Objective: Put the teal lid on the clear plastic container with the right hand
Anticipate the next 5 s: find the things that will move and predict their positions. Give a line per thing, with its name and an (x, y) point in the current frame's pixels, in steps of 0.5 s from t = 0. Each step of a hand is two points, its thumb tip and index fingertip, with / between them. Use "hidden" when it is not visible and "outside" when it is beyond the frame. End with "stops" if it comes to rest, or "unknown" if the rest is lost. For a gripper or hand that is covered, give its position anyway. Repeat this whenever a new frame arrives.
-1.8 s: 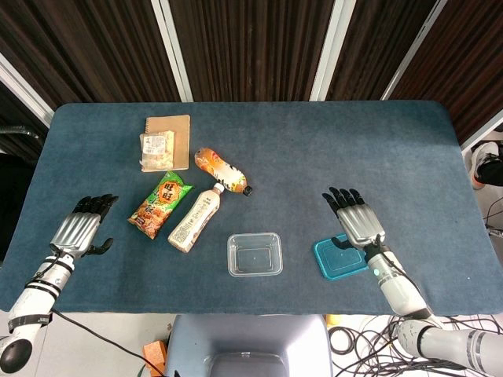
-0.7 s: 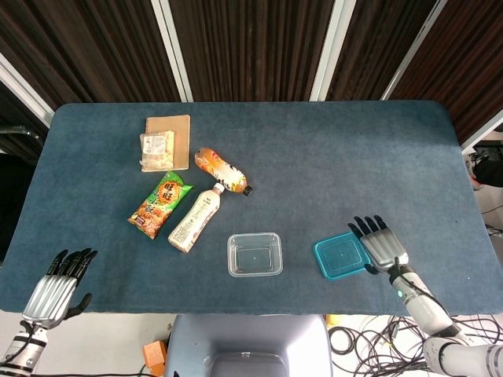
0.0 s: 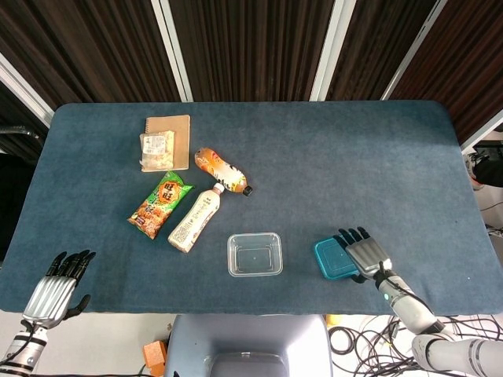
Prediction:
teal plastic lid: (343, 255) (343, 254) (343, 253) (343, 249) (341, 244) (318, 240) (284, 244) (264, 250) (262, 252) (257, 253) (254, 255)
left robot hand: (89, 295)/(95, 253) (88, 295)/(94, 253) (88, 295)/(95, 253) (86, 294)/(93, 252) (85, 294)/(91, 252) (82, 293)/(88, 252) (78, 295)/(83, 253) (75, 297)/(80, 255) (74, 298)/(80, 255) (72, 299)/(77, 256) (70, 299)/(74, 257)
right robot hand: (351, 276)/(334, 236) (350, 275)/(333, 234) (349, 274)/(333, 231) (349, 269)/(334, 227) (345, 265)/(331, 222) (318, 264)/(310, 216) (283, 268)/(278, 219) (264, 273)/(260, 225) (263, 276)/(259, 228) (259, 276)/(254, 228) (256, 277)/(251, 231)

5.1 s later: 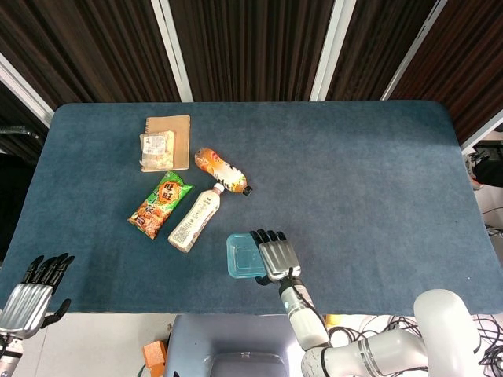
right robot hand: (255, 277)/(251, 232) (260, 275)/(255, 229) (261, 272)/(255, 226) (261, 270)/(256, 225) (261, 269)/(256, 225) (259, 269)/(252, 228) (259, 269)/(253, 239) (262, 270)/(255, 242) (269, 273)/(259, 239) (279, 277)/(269, 247) (285, 280)/(273, 251)

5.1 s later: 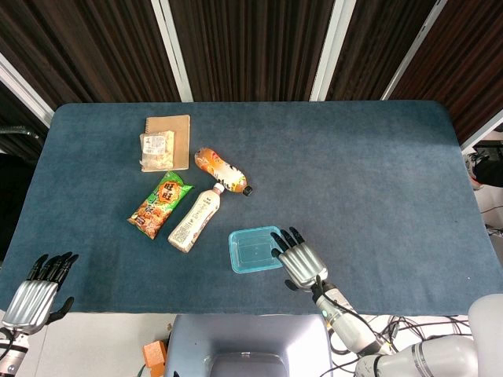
right robot hand: (285, 280)/(273, 252) (286, 281)/(272, 251) (277, 276)/(263, 243) (251, 257)/(240, 235) (249, 253)/(240, 232) (251, 255)/(241, 234) (252, 262)/(240, 240) (257, 277)/(244, 259) stops

